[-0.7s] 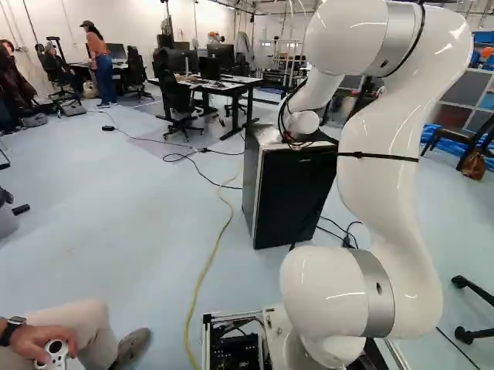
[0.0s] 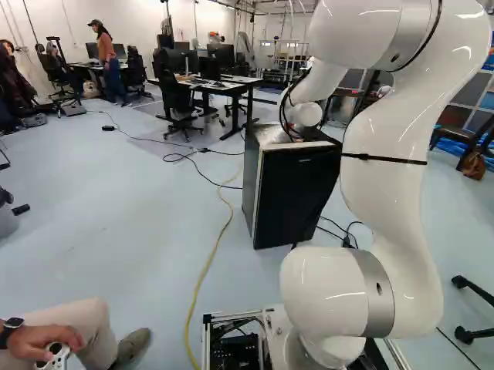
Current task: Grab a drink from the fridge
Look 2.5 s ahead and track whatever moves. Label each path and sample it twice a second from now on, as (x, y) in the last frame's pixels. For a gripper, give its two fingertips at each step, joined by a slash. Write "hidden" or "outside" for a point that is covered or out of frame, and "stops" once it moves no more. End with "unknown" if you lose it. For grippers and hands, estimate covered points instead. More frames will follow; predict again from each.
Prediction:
robot's right gripper: (286, 113)/(295, 114) (285, 113)/(294, 114) (283, 115)/(292, 116) (279, 120)/(288, 121) (273, 129)/(283, 130) (269, 142)/(279, 142)

